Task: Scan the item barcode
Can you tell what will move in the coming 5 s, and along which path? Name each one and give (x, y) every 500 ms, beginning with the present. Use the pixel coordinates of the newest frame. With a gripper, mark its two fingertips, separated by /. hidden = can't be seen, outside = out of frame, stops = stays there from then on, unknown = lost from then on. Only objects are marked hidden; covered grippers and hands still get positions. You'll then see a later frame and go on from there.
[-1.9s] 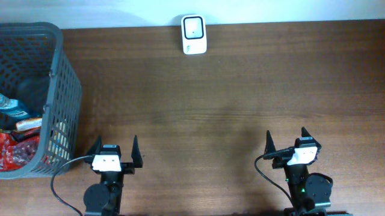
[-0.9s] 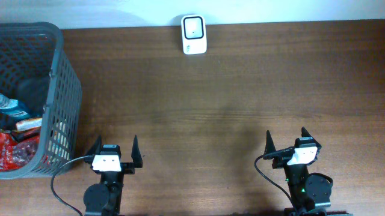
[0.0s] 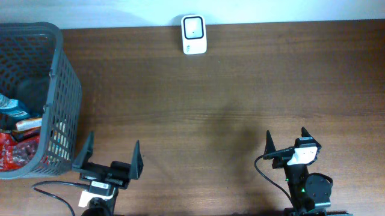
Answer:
robot's left gripper: (93, 129)/(135, 138) (100, 109)/(142, 125) (115, 88)/(152, 112) (109, 73)/(146, 88) (81, 55)/(125, 63) outside/(17, 39) outside outside outside outside outside/(1, 70)

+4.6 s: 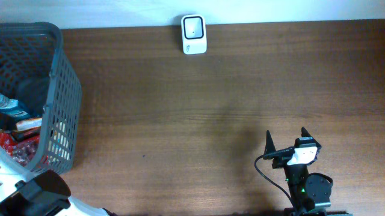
teal mouthwash bottle: (11, 107) (11, 107) (11, 107) (14, 107) (16, 91) (26, 43) (107, 18) (200, 50) (221, 75) (222, 80) (230, 80)
robot's left gripper: outside outside/(3, 74) outside/(11, 90) (6, 106)/(15, 96) (4, 92)/(10, 86) outside (94, 13)/(103, 11) (198, 38)/(207, 38) (218, 68)/(226, 69) (219, 71)/(226, 73) (231, 65)/(238, 67)

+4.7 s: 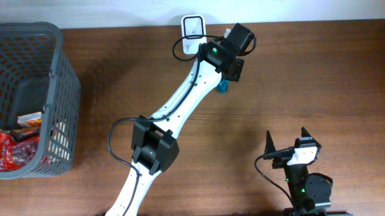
teal mouthwash bottle: (224, 79) (235, 80) (231, 77) stops
robot's left gripper: (221, 68)/(229, 70) (234, 68)/(242, 70) (228, 64)/(236, 66) (230, 67)/(239, 70) (224, 62)/(245, 68) (202, 27)/(230, 32) (87, 26)/(116, 17) outside/(29, 45) outside/(21, 70) outside/(19, 86) (8, 122)/(29, 99)

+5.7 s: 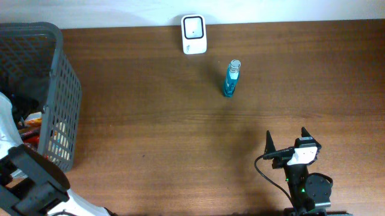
red candy bag: (17, 151) (17, 151) (17, 151) (18, 152) (8, 125) (56, 67) (153, 78) (181, 86) stops
small black and red packet: (26, 134) hidden hidden hidden hidden (90, 30) (173, 63) (209, 88) (212, 92) stops
robot's left gripper: (11, 137)/(31, 114) (21, 155)/(38, 133) (19, 160)/(36, 135) (21, 161)/(25, 153) (4, 126)/(4, 126) (34, 49)/(34, 49) (166, 62)/(166, 62) (176, 76)/(198, 74) (11, 57)/(44, 31) (1, 116)/(17, 86) (21, 140)/(35, 112)

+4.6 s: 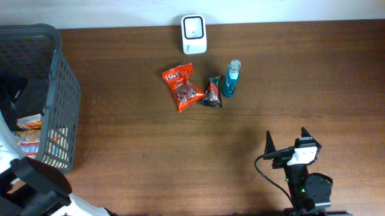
pale yellow snack bag: (31, 148) (31, 148) (31, 135) (30, 104) (36, 66) (87, 48) (148, 77) (160, 96) (153, 95) stops
small orange box: (29, 122) (29, 122) hidden hidden (32, 111) stops
robot's left gripper: (7, 120)/(23, 90) (28, 145)/(42, 118) (48, 147)/(53, 137) (40, 125)/(40, 125) (29, 51)/(29, 51) (83, 37)/(83, 37) (158, 61)/(158, 61) (175, 80)/(175, 80) (154, 67)/(167, 69) outside/(13, 43) (35, 114)/(41, 93)

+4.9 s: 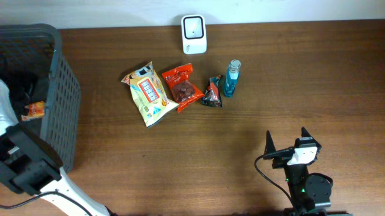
small orange box: (32, 111) hidden hidden hidden hidden (200, 82) stops
robot's left gripper: (32, 110)/(38, 88) (39, 121)/(41, 107) (16, 96)/(17, 92) (157, 53)/(161, 51) (189, 77)/(209, 77) (149, 68)/(182, 64) (121, 86)/(155, 80) stops
robot's right gripper: (269, 131)/(300, 127) (269, 131)/(300, 127) (269, 131)/(300, 127) (269, 131)/(300, 127) (269, 131)/(300, 127) (269, 131)/(300, 128) (269, 131)/(300, 127) (272, 130)/(304, 128) (266, 142)/(293, 120) (239, 97)/(261, 87) (232, 83)/(262, 82)

